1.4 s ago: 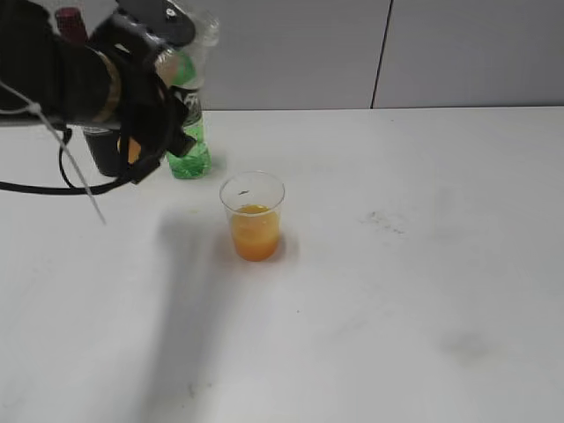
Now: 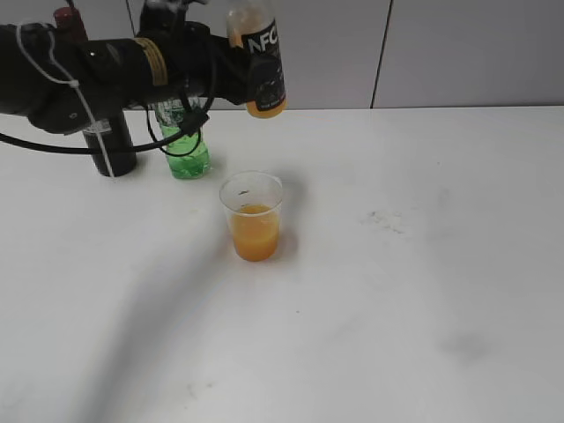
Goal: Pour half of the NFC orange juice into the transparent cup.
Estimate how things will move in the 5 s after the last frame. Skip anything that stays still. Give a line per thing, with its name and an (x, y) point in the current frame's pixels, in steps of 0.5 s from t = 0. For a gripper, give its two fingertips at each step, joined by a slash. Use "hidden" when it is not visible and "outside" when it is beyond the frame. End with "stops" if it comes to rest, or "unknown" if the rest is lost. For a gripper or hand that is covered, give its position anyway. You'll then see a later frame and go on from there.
NFC orange juice bottle: (258, 53) (264, 91) (265, 120) (265, 127) stops
robot's left gripper: (252, 56)/(282, 71) (260, 104)/(286, 120) (261, 135)/(286, 150) (259, 135)/(287, 151) (250, 108)/(284, 127) (250, 4)/(291, 23) outside outside stops

